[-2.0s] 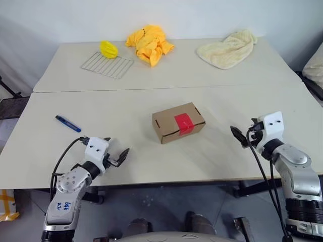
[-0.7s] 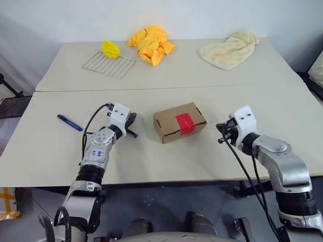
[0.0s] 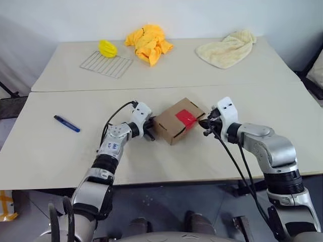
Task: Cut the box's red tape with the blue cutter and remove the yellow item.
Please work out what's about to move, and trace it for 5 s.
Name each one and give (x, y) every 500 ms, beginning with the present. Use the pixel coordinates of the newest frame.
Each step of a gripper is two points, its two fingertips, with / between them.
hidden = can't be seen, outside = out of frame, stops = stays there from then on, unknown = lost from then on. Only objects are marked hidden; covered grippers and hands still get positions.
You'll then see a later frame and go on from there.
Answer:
cardboard box with red tape: (179, 121) (185, 124) (189, 126) (192, 127) (193, 130) stops
left gripper: (156, 116)/(157, 118) (178, 138)/(178, 140) (186, 141)/(187, 143) (193, 145)/(193, 147) (196, 150)/(196, 152) (158, 138)/(158, 140) (111, 126)/(133, 128) (86, 111)/(111, 109) (72, 114)/(97, 106) (67, 125)/(94, 113) (68, 129)/(86, 119)
right gripper: (198, 123)/(199, 121) (194, 110)/(195, 108) (195, 111)/(196, 109) (198, 113)/(198, 111) (201, 115)/(201, 113) (235, 103)/(236, 101) (216, 137)/(225, 125) (214, 128)/(224, 113) (206, 124)/(214, 108) (201, 126)/(207, 108) (199, 126)/(205, 108)

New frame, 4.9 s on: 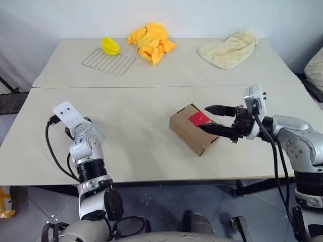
blue cutter: hidden hidden hidden (70, 125) (98, 123) (123, 138) (146, 157) (157, 167) (157, 167) (157, 167) (152, 166)
left gripper: (67, 129)/(88, 118) (73, 127)/(79, 123) (72, 128)/(76, 125) (71, 129)/(75, 128) (95, 130)/(99, 131) (117, 142)/(120, 144) (137, 157)/(138, 160) (147, 165)/(147, 168) stops
right gripper: (198, 126)/(204, 108) (199, 126)/(206, 109) (199, 124)/(206, 108) (200, 124)/(207, 107) (200, 123)/(207, 107) (189, 137)/(194, 125) (176, 154)/(178, 147) (168, 164)/(168, 161) (171, 168)/(171, 166) (170, 168)/(170, 166) (165, 166)/(166, 164)

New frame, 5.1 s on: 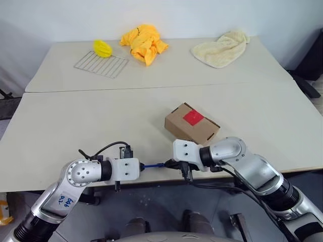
left gripper: (145, 165)/(145, 168) (145, 165)/(145, 168) (145, 164)/(145, 167) (141, 152)/(145, 171) (140, 162)/(144, 183) (138, 163)/(142, 184) (137, 164)/(141, 184) (135, 164)/(139, 183) (139, 155)/(145, 172) (143, 158)/(147, 174) (143, 160)/(145, 168)
right gripper: (164, 165)/(165, 163) (165, 159)/(166, 157) (157, 164)/(158, 162) (157, 165)/(157, 163) (161, 168)/(161, 166) (162, 168)/(163, 166) (163, 168)/(164, 166) stops

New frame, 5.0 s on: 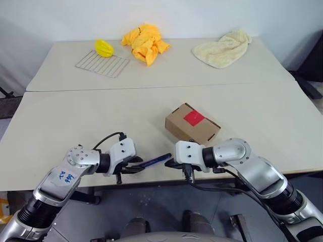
cardboard box with red tape: (193, 129) (193, 129) (193, 129) (186, 128) (186, 128) (186, 128) (186, 128) (186, 128) (186, 128) (186, 128) (189, 128)
blue cutter: (153, 162) (155, 164) (155, 165) (147, 170) (145, 172) (144, 173) (144, 174) (144, 174) (144, 174) (145, 174) (144, 158)
left gripper: (143, 160)/(145, 168) (144, 164)/(146, 168) (144, 166)/(145, 170) (136, 170)/(137, 174) (134, 172)/(134, 176) (133, 174)/(133, 178) (133, 174)/(133, 179) (133, 174)/(133, 179) (133, 174)/(133, 179) (134, 174)/(134, 179) (133, 160)/(135, 164)
right gripper: (164, 165)/(165, 164) (165, 165)/(166, 163) (165, 165)/(166, 163) (161, 164)/(161, 163) (164, 166)/(164, 165) (163, 168)/(164, 166) (161, 165)/(162, 163) (154, 168)/(155, 166) (148, 171)/(148, 169) (140, 171)/(140, 169) (157, 152)/(158, 144)

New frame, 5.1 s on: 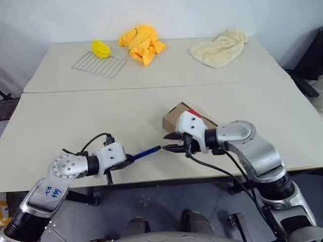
blue cutter: (143, 154) (147, 129) (151, 112) (152, 109) (152, 109) (161, 94) (182, 85) (208, 86) (205, 103) (208, 104) (210, 108)
left gripper: (133, 156)/(135, 160) (137, 132)/(139, 136) (141, 114)/(144, 118) (144, 110)/(147, 115) (144, 110)/(147, 115) (129, 104)/(139, 118) (141, 107)/(150, 119) (178, 115)/(179, 117) (181, 120)/(182, 122) (183, 120)/(183, 122) (185, 119)/(185, 121)
right gripper: (161, 148)/(163, 138) (159, 126)/(166, 113) (156, 104)/(165, 92) (157, 107)/(159, 101) (155, 109)/(158, 103) (166, 94)/(168, 89) (188, 86)/(190, 81) (213, 89)/(216, 84) (207, 105)/(210, 101) (210, 106)/(212, 102) (212, 110)/(214, 106)

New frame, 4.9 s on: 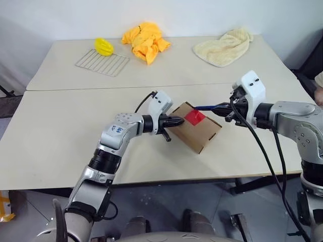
cardboard box with red tape: (194, 128) (196, 129) (195, 131) (194, 130) (194, 130) (194, 130) (194, 130) (193, 130) (189, 131) stops
blue cutter: (209, 108) (212, 108) (215, 114) (212, 111) (214, 113) (216, 114) (214, 113) (215, 115) (218, 120) (231, 130) (242, 112)
left gripper: (184, 119)/(184, 122) (187, 118)/(187, 120) (188, 118)/(188, 120) (188, 117)/(188, 119) (190, 115)/(190, 117) (191, 115)/(191, 117) (191, 114)/(191, 116) (191, 112)/(191, 114) (190, 110)/(190, 112) stops
right gripper: (211, 110)/(213, 106) (215, 110)/(217, 106) (220, 120)/(222, 117) (216, 117)/(218, 114) (219, 121)/(221, 118) (221, 124)/(223, 121) (220, 122)/(221, 119) (222, 124)/(223, 121) (227, 130)/(228, 127) (242, 139)/(243, 136) (253, 124)/(255, 120)

